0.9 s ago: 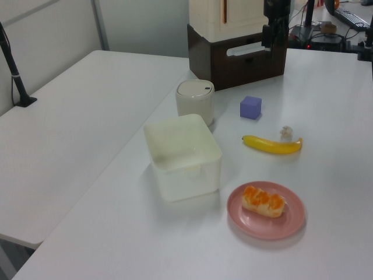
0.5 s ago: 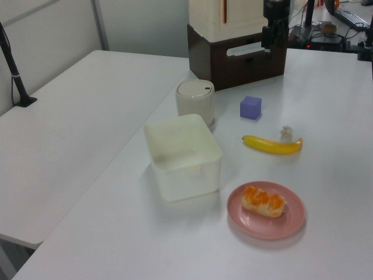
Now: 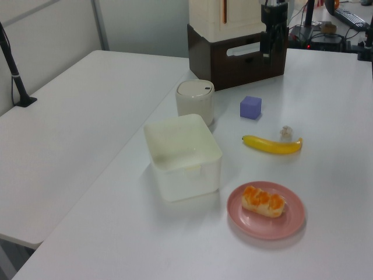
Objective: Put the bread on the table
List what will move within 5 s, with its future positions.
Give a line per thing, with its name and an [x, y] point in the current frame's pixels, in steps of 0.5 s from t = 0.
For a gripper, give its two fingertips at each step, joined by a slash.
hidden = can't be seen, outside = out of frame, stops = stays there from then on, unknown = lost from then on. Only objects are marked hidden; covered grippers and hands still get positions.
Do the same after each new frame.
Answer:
bread with orange topping: [263, 202] [263, 202] [263, 202] [263, 202] [263, 202] [263, 202] [262, 204] [261, 196] [261, 190] stops
gripper: [279, 52]/[268, 63] [278, 53]/[268, 64] [277, 61]/[267, 72] [266, 89]/[259, 102] [257, 138]/[249, 155] [260, 183]/[251, 204] [262, 200]/[255, 219] [257, 204]/[256, 206] [252, 153]/[251, 155] [253, 137]/[250, 148] [264, 161]/[259, 181]

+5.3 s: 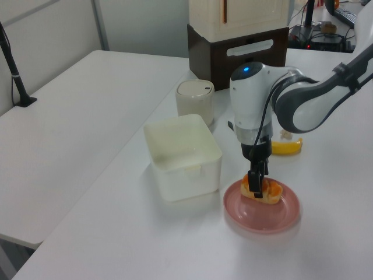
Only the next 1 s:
bread with orange topping: [261, 189] [262, 185] [257, 156]
gripper: [265, 175]/[259, 197] [262, 186]/[260, 193] [257, 142]/[255, 150]

